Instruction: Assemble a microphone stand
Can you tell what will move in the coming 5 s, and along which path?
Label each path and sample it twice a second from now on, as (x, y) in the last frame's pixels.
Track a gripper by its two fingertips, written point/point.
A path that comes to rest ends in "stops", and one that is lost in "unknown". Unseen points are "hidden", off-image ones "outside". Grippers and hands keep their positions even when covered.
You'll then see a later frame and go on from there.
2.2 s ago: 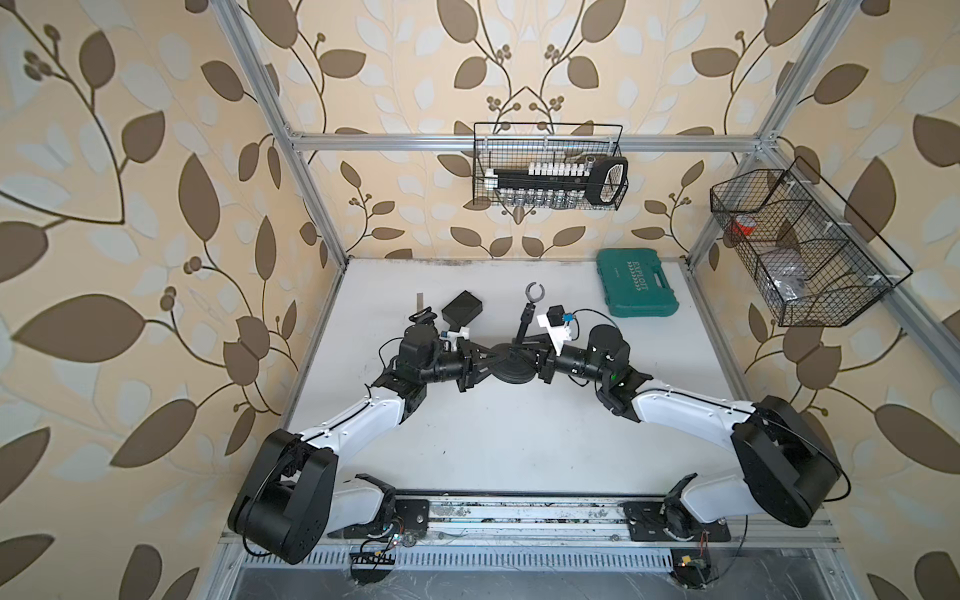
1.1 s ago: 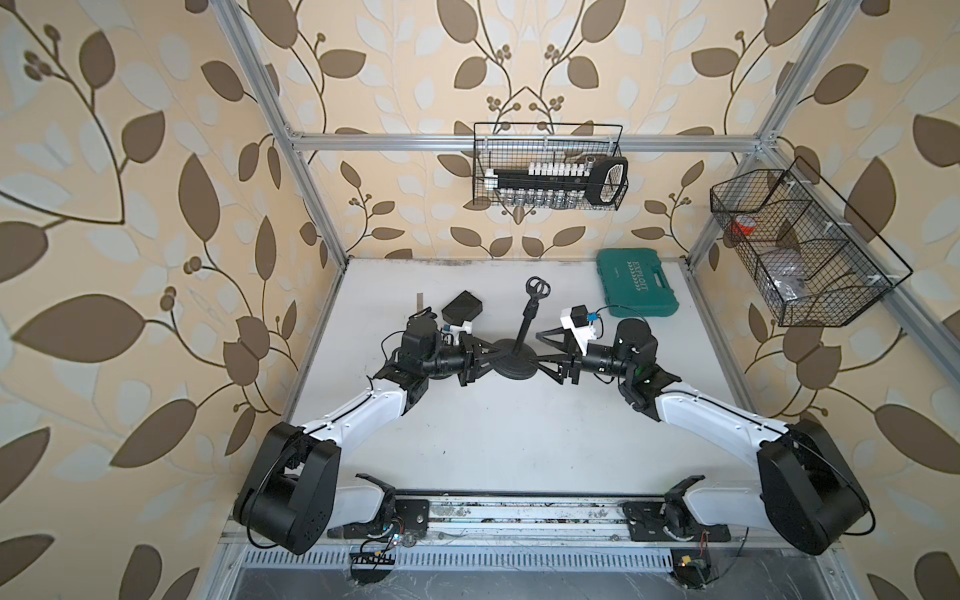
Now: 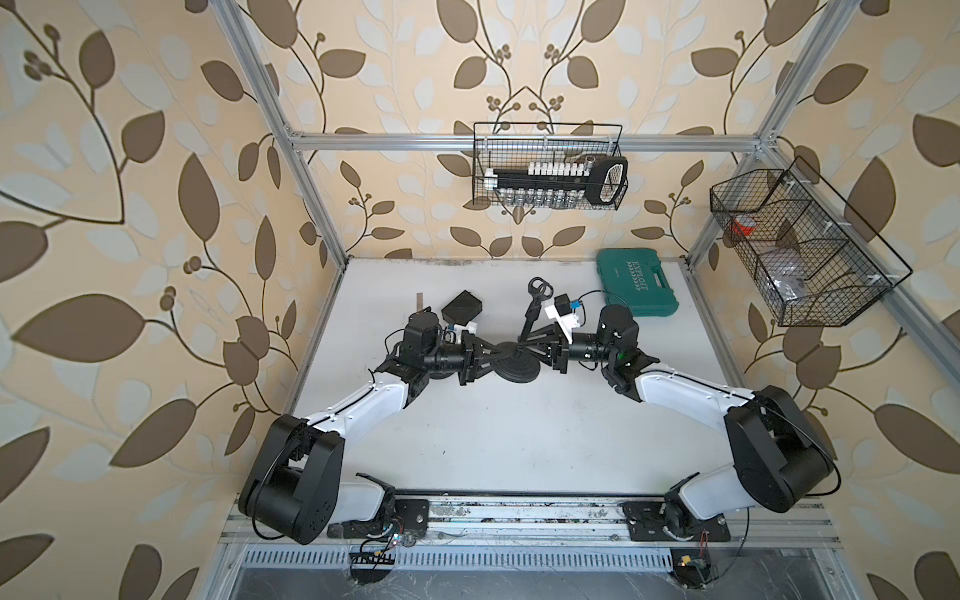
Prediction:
robot's right gripper: (518, 345)/(519, 340) (516, 342)/(519, 339) (519, 341)/(534, 330) (525, 354)/(529, 337) (516, 354)/(517, 344) (515, 346)/(516, 343) (517, 344)/(522, 342) (529, 350)/(538, 334) (520, 355)/(521, 340) stops

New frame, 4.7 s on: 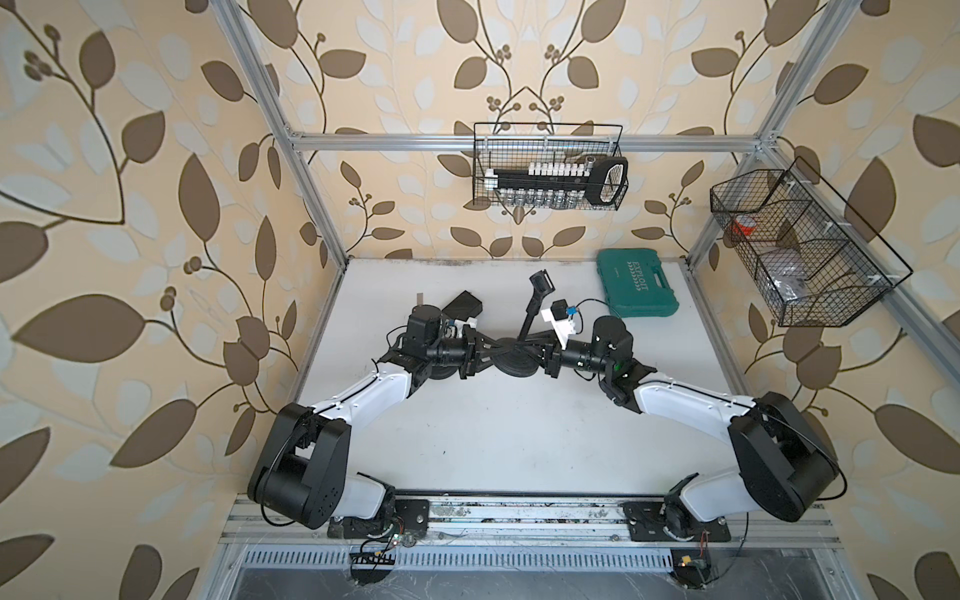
round black stand base: (514, 357) (515, 356) (516, 356) (519, 359) (518, 359) (516, 357) (514, 347) (512, 325) (530, 336) (547, 347) (553, 345)
black pole with microphone clip: (534, 304) (534, 305) (534, 306) (535, 310) (534, 307) (535, 307) (540, 304) (551, 297) (571, 308) (583, 317) (583, 315)
robot's left gripper: (508, 355)/(510, 349) (508, 355)/(509, 349) (508, 355)/(510, 348) (510, 357)/(511, 351) (511, 358)/(512, 352) (509, 357)/(510, 350) (506, 350)/(508, 344) (504, 318)/(509, 314) (518, 324)/(522, 320) (543, 346)/(548, 342) (551, 340)/(555, 336)
robot's right gripper: (515, 345)/(517, 342) (513, 345)/(523, 341) (534, 352)/(544, 336) (524, 353)/(526, 335) (518, 344)/(518, 340) (516, 342)/(521, 340) (520, 350)/(546, 335) (556, 363)/(582, 357) (557, 363)/(582, 358) (570, 374)/(595, 374) (583, 371)/(610, 374)

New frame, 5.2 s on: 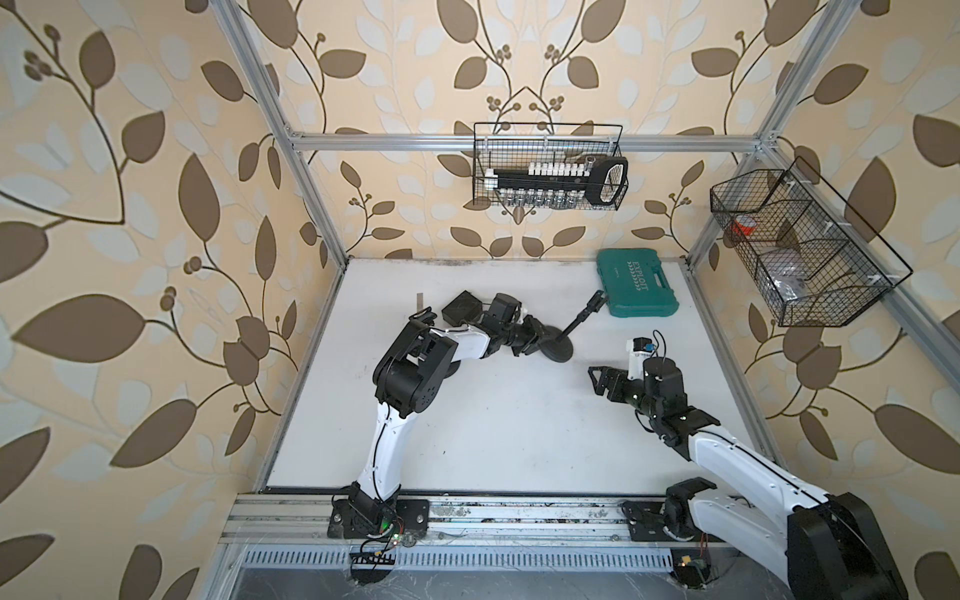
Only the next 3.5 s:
black pole with microphone clip: (583, 313) (560, 324) stops
complete black microphone stand: (435, 348) (435, 348) (433, 348) (430, 348) (423, 343) (417, 338) stops
robot's left gripper: (548, 344)/(556, 336) (527, 365)/(540, 354) (482, 383)/(506, 375) (434, 367)/(466, 366) (404, 351)/(439, 355) (401, 337)/(436, 340) (394, 362)/(429, 363) (397, 349)/(432, 351)
robot's right gripper: (591, 370)/(619, 374) (618, 346)/(649, 354) (638, 343)/(673, 350) (627, 344)/(661, 345) (617, 345)/(650, 343) stops

